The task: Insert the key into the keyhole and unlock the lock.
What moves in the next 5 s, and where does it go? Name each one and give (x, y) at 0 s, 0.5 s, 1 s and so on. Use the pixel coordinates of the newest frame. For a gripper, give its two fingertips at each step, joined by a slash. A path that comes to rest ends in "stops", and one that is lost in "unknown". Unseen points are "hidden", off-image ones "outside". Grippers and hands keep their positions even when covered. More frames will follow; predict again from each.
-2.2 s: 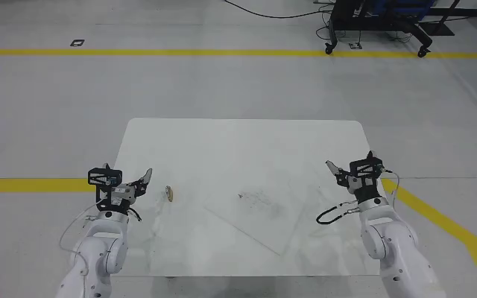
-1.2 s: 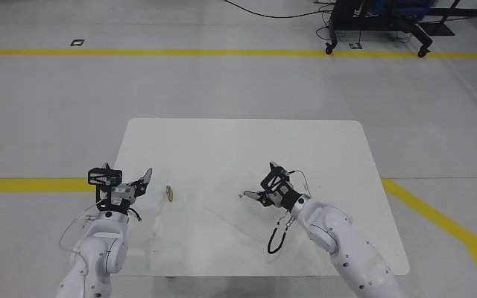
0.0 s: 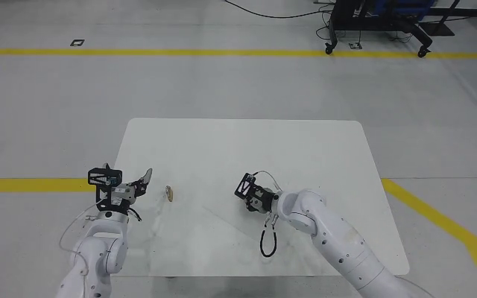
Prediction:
small silver key: hidden hidden hidden (249, 186) (249, 186) (244, 186) (235, 188) (225, 188) (215, 183) (212, 186) (211, 187)
robot's left gripper: (108, 166)/(156, 171) (108, 166)/(156, 171) (108, 166)/(156, 171) (108, 166)/(156, 171) (108, 166)/(156, 171) (108, 166)/(156, 171) (123, 163)/(158, 167) (179, 167)/(178, 174) (196, 169)/(176, 170) (205, 180)/(204, 192) (209, 186)/(209, 193)
robot's right gripper: (240, 195)/(240, 195) (248, 186)/(248, 186) (248, 187)/(248, 186) (248, 187)/(248, 186) (248, 187)/(248, 186) (244, 187)/(244, 187) (239, 184)/(239, 183) (222, 189)/(222, 188) (219, 181)/(219, 181) (214, 186)/(214, 186) (213, 187)/(213, 187)

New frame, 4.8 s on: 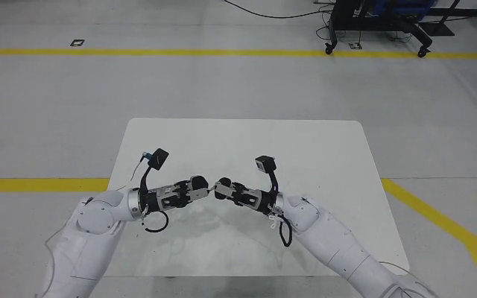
small silver key: (212, 188) (210, 187) (207, 182) (207, 179) (214, 194) (218, 202) (220, 204) (229, 197) (239, 190) (247, 188) (254, 185)
robot's left gripper: (208, 185)/(207, 193) (209, 189)/(209, 190) (206, 185)/(206, 185) (204, 180)/(204, 181) (213, 199)/(213, 199) (217, 205)/(217, 205) (217, 204)/(217, 204) (215, 198)/(217, 207) (209, 191)/(213, 213) (140, 185)/(179, 204) (160, 190)/(181, 199)
robot's right gripper: (215, 187)/(214, 187) (211, 186)/(211, 186) (211, 188)/(209, 185) (219, 194)/(214, 183) (234, 207)/(232, 192) (224, 205)/(224, 199) (222, 205)/(222, 201) (224, 202)/(224, 202) (258, 185)/(258, 185) stops

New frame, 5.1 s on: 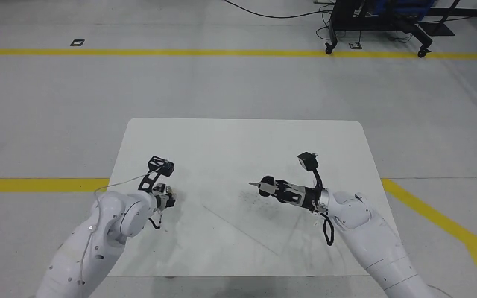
small silver key: (256, 184) (256, 184) (256, 184) (256, 184) (256, 184) (252, 184) (237, 180) (228, 167) (217, 153) stops
brass padlock: (171, 194) (171, 192) (171, 193) (172, 191) (175, 184) (182, 177) (197, 172) (201, 178) (205, 186) (200, 177) (200, 171)
robot's left gripper: (164, 191)/(179, 197) (170, 193)/(171, 193) (166, 192)/(177, 196) (171, 192)/(173, 193) (173, 188)/(174, 188) (177, 176)/(177, 176) (195, 170)/(195, 170) (202, 173)/(202, 173) (208, 182)/(208, 182) (200, 166)/(200, 166) (210, 155)/(210, 154)
robot's right gripper: (258, 185)/(258, 185) (258, 185)/(258, 185) (258, 185)/(258, 185) (258, 185)/(258, 185) (258, 185)/(258, 185) (258, 185)/(258, 185) (243, 183)/(243, 183) (228, 168)/(229, 168) (212, 158)/(212, 158) (213, 162)/(213, 162) (232, 151)/(232, 151)

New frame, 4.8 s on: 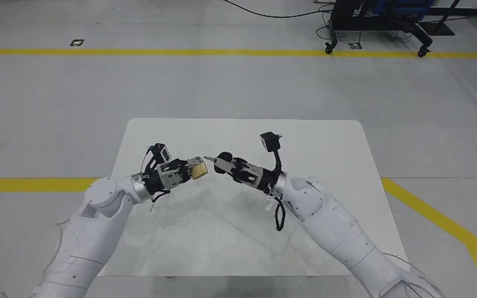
small silver key: (211, 159) (225, 151) (232, 159) (236, 171) (235, 166) (227, 170) (224, 170) (224, 169) (224, 168) (223, 170) (230, 174)
brass padlock: (197, 171) (205, 170) (212, 168) (218, 166) stops
robot's left gripper: (203, 160)/(203, 160) (212, 158)/(212, 158) (221, 161)/(221, 160) (225, 160)/(225, 160) stops
robot's right gripper: (214, 161)/(214, 160) (232, 151)/(232, 151) (233, 168)/(233, 168) (238, 173)/(238, 173) (238, 167)/(238, 166) (229, 170)/(229, 170) (229, 171)/(229, 170) (230, 167)/(230, 167) (229, 167)/(229, 166) (227, 169)/(227, 168) (238, 171)/(238, 171)

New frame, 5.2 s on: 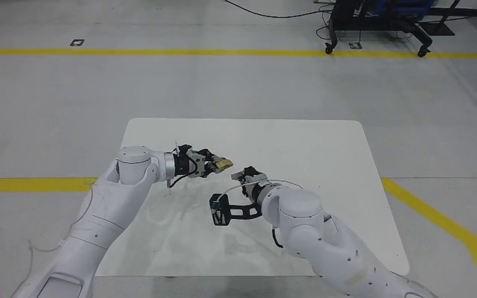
brass padlock: (221, 165) (222, 166) (223, 167) (223, 168) (222, 169) (222, 165) (221, 158) (217, 158) (214, 168) (218, 176) (220, 177)
robot's left gripper: (227, 160)/(227, 160) (228, 162)/(228, 161) (228, 163)/(228, 162) (228, 164)/(228, 163) (229, 165)/(229, 164) (226, 160)/(226, 160) (224, 147)/(224, 147) (223, 147)/(223, 147) (227, 163)/(227, 163) (232, 172)/(232, 172) (233, 175)/(233, 175)
robot's right gripper: (239, 174)/(239, 174) (236, 174)/(235, 174) (236, 171)/(236, 171) (237, 170)/(237, 169) (232, 172)/(231, 171) (227, 173)/(227, 173) (228, 174)/(228, 173) (231, 172)/(231, 172) (230, 183)/(230, 182) stops

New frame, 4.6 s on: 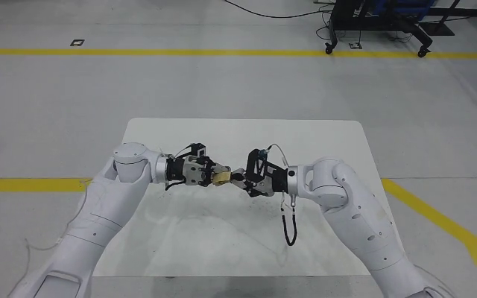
small silver key: (233, 177) (238, 177) (244, 177) hidden hidden hidden hidden hidden hidden hidden hidden
brass padlock: (219, 177) (220, 177) (222, 177) (225, 176) (228, 175) (227, 174) (227, 174) (227, 175) (225, 173) (223, 171) (223, 167)
robot's left gripper: (232, 173)/(232, 173) (233, 175)/(233, 175) (230, 172)/(230, 172) (234, 173)/(234, 173) (234, 171)/(234, 171) (234, 172)/(234, 171) (234, 172)/(234, 172) (235, 173)/(235, 173) (234, 171)/(234, 171) (232, 168)/(232, 168) (229, 161)/(229, 160)
robot's right gripper: (229, 181)/(229, 181) (234, 180)/(234, 179) (246, 170)/(246, 170) (236, 184)/(236, 184) (236, 179)/(236, 179) (236, 178)/(236, 178) (236, 177)/(236, 176) (234, 178)/(234, 178) (228, 197)/(229, 160) (225, 206)/(231, 152) (216, 205)/(226, 164)

